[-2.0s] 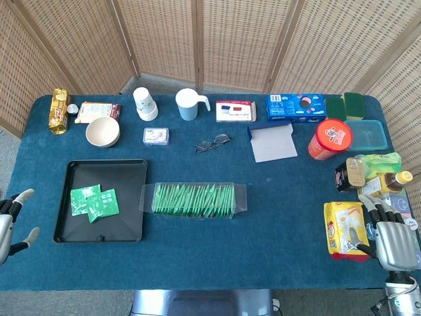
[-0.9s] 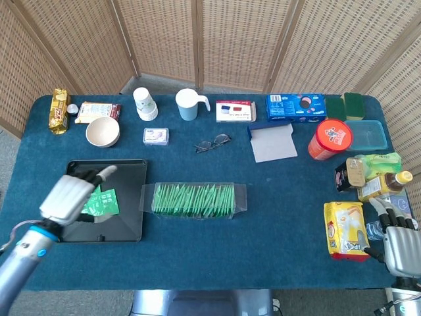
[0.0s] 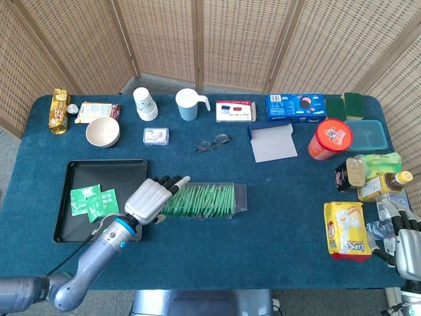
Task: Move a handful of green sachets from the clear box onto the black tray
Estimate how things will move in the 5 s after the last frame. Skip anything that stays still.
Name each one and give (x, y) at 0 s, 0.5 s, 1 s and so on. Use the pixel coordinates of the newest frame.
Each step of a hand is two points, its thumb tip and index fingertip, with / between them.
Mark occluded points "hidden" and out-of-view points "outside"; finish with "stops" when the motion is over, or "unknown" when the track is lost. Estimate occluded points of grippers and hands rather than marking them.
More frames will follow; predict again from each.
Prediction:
clear plastic box with hinged lid: (193, 200) (193, 200) (193, 200) (194, 200) (194, 197) (194, 196) (194, 193) (194, 192) (194, 190) (193, 188) (193, 186)
left robot hand: (164, 217)/(189, 178) (181, 213)/(204, 174) (193, 212)/(217, 172) (195, 195)/(212, 157) (200, 180)/(207, 158) (205, 173)/(199, 167) (203, 170)/(194, 171) (203, 169)/(193, 170) (204, 167)/(195, 165) (202, 167)/(199, 153) (195, 170)/(200, 138)
right robot hand: (368, 232)/(383, 199) (376, 236)/(394, 203) (386, 239)/(404, 207) (387, 240)/(406, 208) (386, 240)/(405, 209) (384, 240)/(403, 209) (385, 240)/(404, 209) (386, 240)/(405, 209) stops

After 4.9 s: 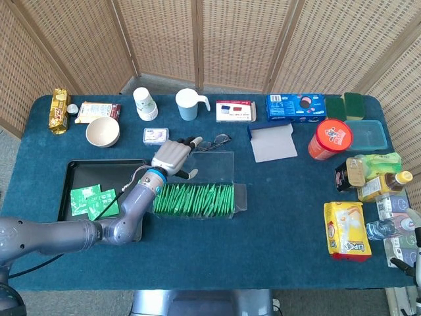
left robot hand: (197, 170)/(201, 139) (186, 169)/(196, 136) (186, 157)/(193, 119) (180, 179)/(193, 157) (178, 195)/(193, 183) (181, 198)/(194, 188) (185, 200)/(199, 191) (186, 201)/(201, 194) (188, 201)/(203, 196) (185, 197)/(199, 190) (187, 199)/(199, 193)

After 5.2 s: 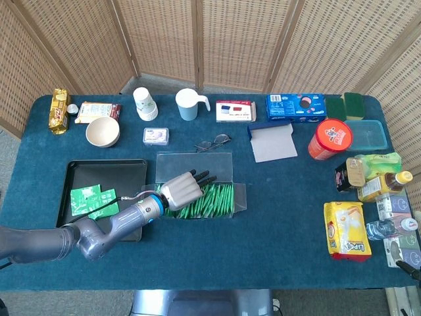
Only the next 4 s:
green sachet: (193, 201) (193, 202) (192, 203) (190, 202) (194, 187) (187, 172) (146, 171) (90, 177) (117, 178)
green sachet: (190, 201) (190, 202) (189, 203) (187, 202) (190, 186) (181, 170) (140, 169) (83, 177) (94, 179)
green sachet: (186, 202) (186, 204) (185, 205) (183, 204) (184, 195) (172, 185) (134, 187) (83, 195) (114, 199)
green sachet: (184, 202) (183, 204) (182, 205) (180, 204) (181, 195) (169, 184) (128, 185) (75, 193) (76, 219)
left robot hand: (188, 199)/(199, 194) (188, 199)/(197, 195) (187, 198)/(195, 194) (183, 195)/(191, 190) (178, 183)/(187, 177) (162, 173)/(171, 164) (120, 179)/(128, 166) (66, 192)/(72, 175) (61, 201)/(69, 162)
right robot hand: (393, 242)/(416, 212) (395, 242)/(417, 212) (395, 241)/(417, 212) (394, 240)/(417, 210) (391, 239)/(413, 207) (385, 236)/(407, 204) (373, 229)/(392, 197) (355, 221)/(372, 190) (357, 220)/(374, 189)

